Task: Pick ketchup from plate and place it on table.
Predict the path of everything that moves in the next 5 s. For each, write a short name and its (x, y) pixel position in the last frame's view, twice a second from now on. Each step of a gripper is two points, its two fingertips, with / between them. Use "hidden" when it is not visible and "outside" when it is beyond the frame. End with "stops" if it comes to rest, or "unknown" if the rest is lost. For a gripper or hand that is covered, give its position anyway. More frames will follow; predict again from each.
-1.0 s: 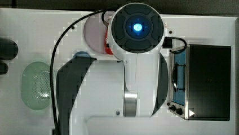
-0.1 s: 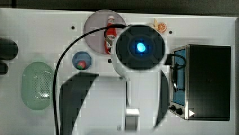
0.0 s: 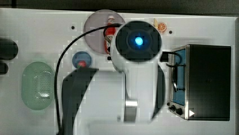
red ketchup bottle: (110, 36) hidden hidden hidden hidden hidden hidden hidden hidden hidden (133, 53)
gripper: (134, 73)/(117, 57) (126, 66)/(110, 55) (123, 54)/(106, 48) (124, 38)/(107, 36) (121, 39)/(106, 38) (120, 40)/(105, 39) (115, 38)/(105, 37) (115, 36)/(105, 35) (117, 35)/(105, 33) (132, 30)/(117, 26) (139, 61)/(126, 57)

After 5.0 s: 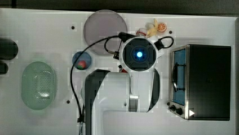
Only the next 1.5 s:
red ketchup bottle: (133, 53) (130, 72) hidden (128, 74)
gripper: (139, 63)/(125, 59) (135, 80)/(124, 76) (133, 83)/(120, 80) (137, 79)/(121, 74)

